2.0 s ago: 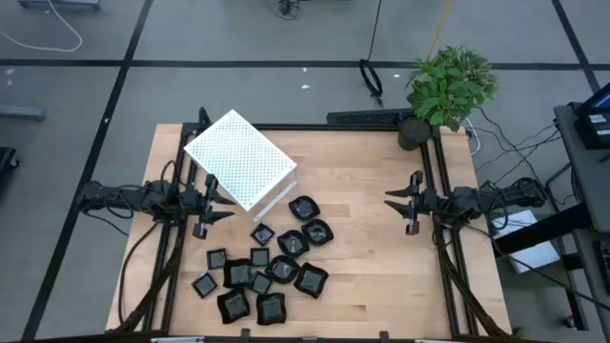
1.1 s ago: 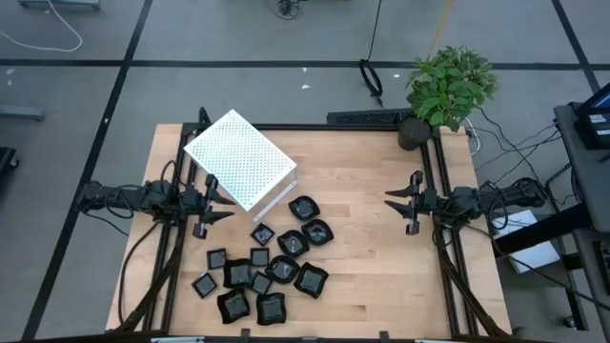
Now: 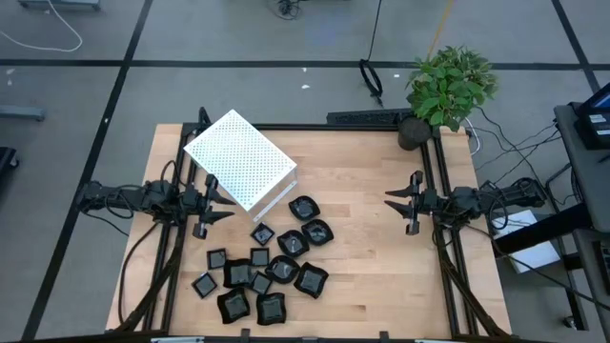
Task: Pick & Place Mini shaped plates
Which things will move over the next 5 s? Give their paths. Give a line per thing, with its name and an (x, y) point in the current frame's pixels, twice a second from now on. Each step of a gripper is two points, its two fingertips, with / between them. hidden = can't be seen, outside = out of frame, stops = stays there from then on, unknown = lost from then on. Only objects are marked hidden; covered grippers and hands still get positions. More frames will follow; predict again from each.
robot's left gripper: (236, 205)/(234, 214) (236, 205)/(234, 214) (236, 205)/(234, 214) (236, 205)/(234, 214) (232, 199)/(230, 208) (228, 196)/(226, 205) (234, 190)/(231, 200) (296, 205)/(295, 223) (314, 209)/(315, 223) (300, 207)/(300, 220) (303, 209)/(300, 222)

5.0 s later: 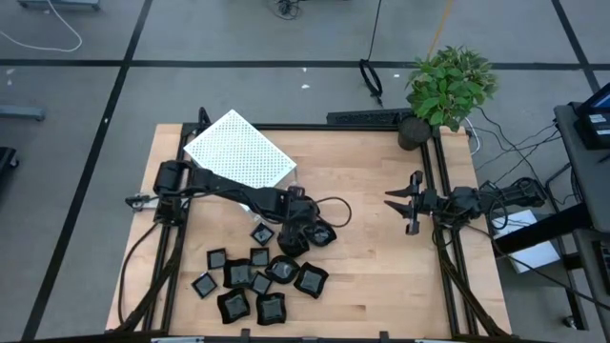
black wavy mini plate: (304, 208) (304, 208) (295, 181) (287, 154) (256, 145) (221, 140) (212, 142) stops
robot's left gripper: (303, 210)/(300, 223) (303, 217)/(302, 222) (307, 211)/(307, 212) (302, 172)/(302, 172) (224, 132)/(224, 132) (219, 143)/(219, 143) (217, 146)/(217, 146) (218, 147)/(220, 149) (225, 146)/(232, 151) (228, 135)/(238, 143) (217, 159)/(220, 169)

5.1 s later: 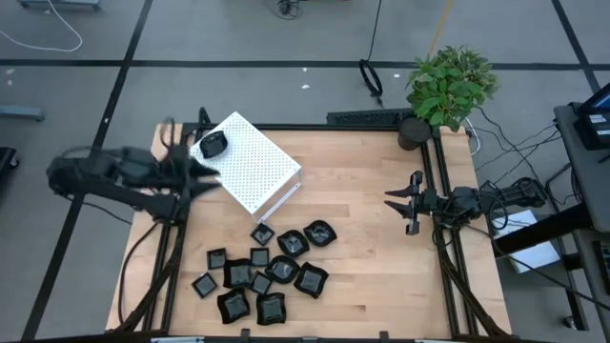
robot's left gripper: (226, 177)/(226, 187) (243, 225)/(239, 238) (236, 207)/(233, 219) (241, 210)/(238, 222) (249, 197)/(248, 210) (307, 211)/(309, 224) (323, 217)/(325, 229) (321, 220)/(323, 231) (323, 204)/(325, 215) (321, 207)/(322, 218) (320, 209)/(321, 220)

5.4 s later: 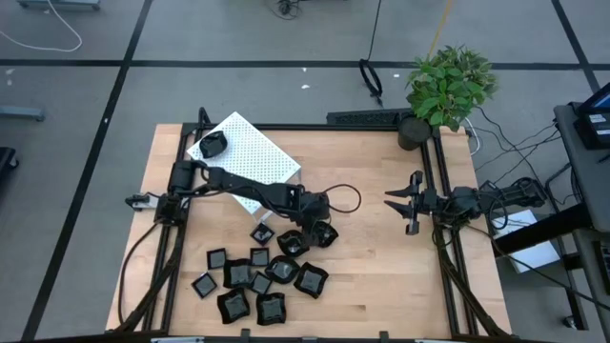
black wavy mini plate: (322, 234) (322, 234) (320, 234) (320, 229) (309, 203) (272, 180) (234, 156) (212, 142) stops
robot's left gripper: (318, 223)/(319, 233) (318, 219)/(319, 227) (319, 223)/(319, 224) (320, 214)/(320, 215) (300, 177)/(300, 177) (233, 126)/(233, 126) (195, 129)/(195, 129) (196, 136)/(196, 136) (194, 137)/(197, 137) (224, 140)/(227, 141) (261, 192)/(260, 195)

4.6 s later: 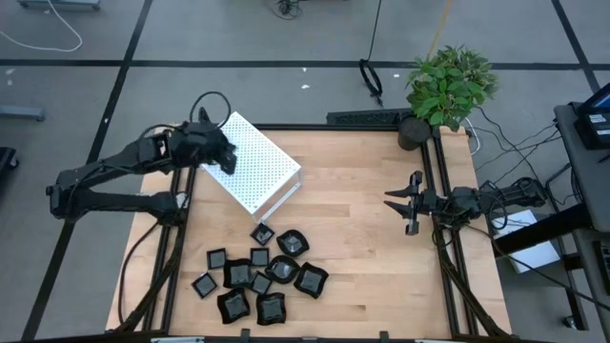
black wavy mini plate: (293, 243) (293, 243) (293, 243) (293, 243) (293, 243) (293, 243) (293, 243) (293, 243) (295, 243) (303, 235) (307, 227)
robot's left gripper: (238, 145)/(240, 147) (264, 201)/(263, 205) (302, 230)/(300, 239) (305, 227)/(303, 240) (302, 224)/(301, 234) (297, 227)/(296, 236) (297, 227)/(296, 236) (296, 232)/(296, 232) (296, 231)/(296, 231) (305, 222)/(305, 222) (309, 215)/(309, 215)

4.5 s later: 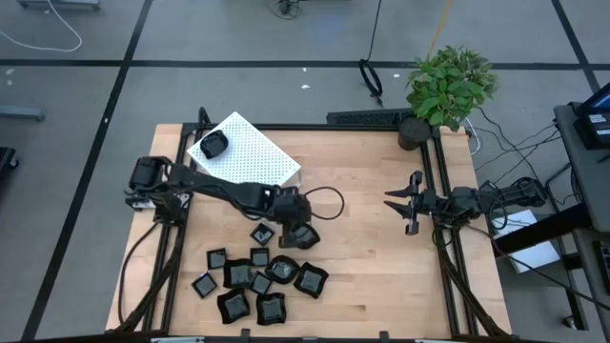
black wavy mini plate: (303, 235) (307, 227) (312, 218) (303, 211) (304, 214) (278, 188) (234, 141) (208, 119) (201, 123) (205, 129) (209, 134)
robot's left gripper: (305, 222)/(305, 222) (309, 215)/(309, 215) (312, 204)/(312, 204) (300, 195)/(300, 195) (300, 199)/(300, 199) (269, 173)/(269, 173) (218, 131)/(218, 131) (193, 111)/(193, 111) (192, 118)/(192, 118) (191, 128)/(191, 128) (197, 132)/(198, 132)

